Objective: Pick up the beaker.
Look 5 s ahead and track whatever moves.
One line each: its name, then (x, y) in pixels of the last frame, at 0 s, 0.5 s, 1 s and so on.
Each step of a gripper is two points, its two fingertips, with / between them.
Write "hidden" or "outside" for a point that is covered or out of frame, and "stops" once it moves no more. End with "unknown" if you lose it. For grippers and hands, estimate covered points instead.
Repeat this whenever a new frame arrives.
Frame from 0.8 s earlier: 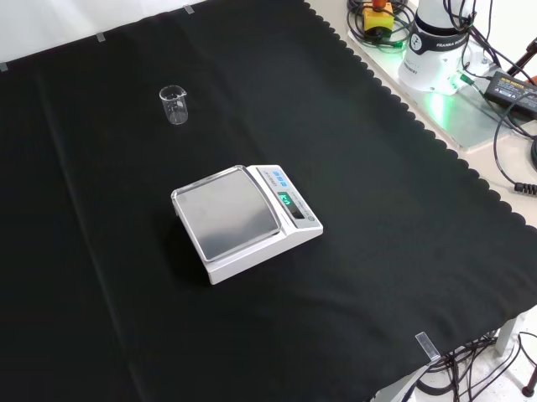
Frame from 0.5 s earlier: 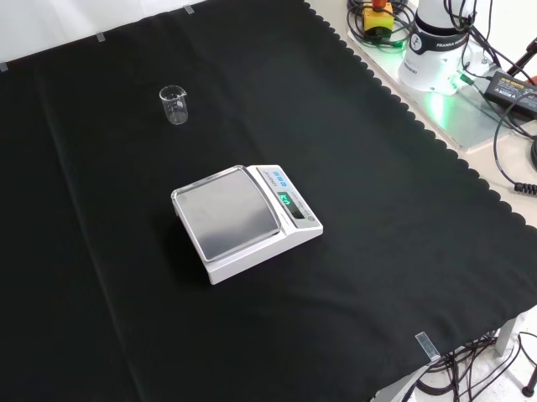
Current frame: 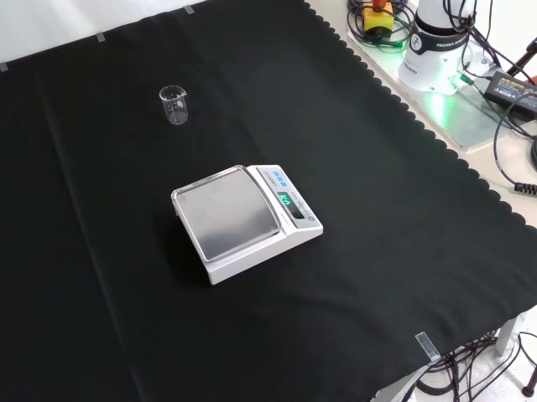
robot gripper: outside outside outside (138, 11)/(209, 27) (119, 35)/(186, 48) (123, 52)/(183, 64) (126, 69)/(179, 80) (131, 84)/(179, 95) (137, 95)/(183, 106) (145, 100)/(189, 110) (153, 103)/(190, 110)

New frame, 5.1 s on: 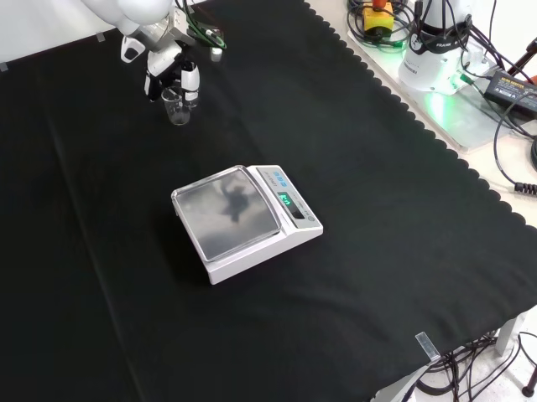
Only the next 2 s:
clear glass beaker: (176, 106) (184, 105) (184, 103) (182, 91) (178, 61)
robot gripper: (154, 103)/(190, 110) (163, 101)/(196, 106) (163, 99)/(196, 104) (160, 87)/(195, 92) (156, 56)/(195, 63)

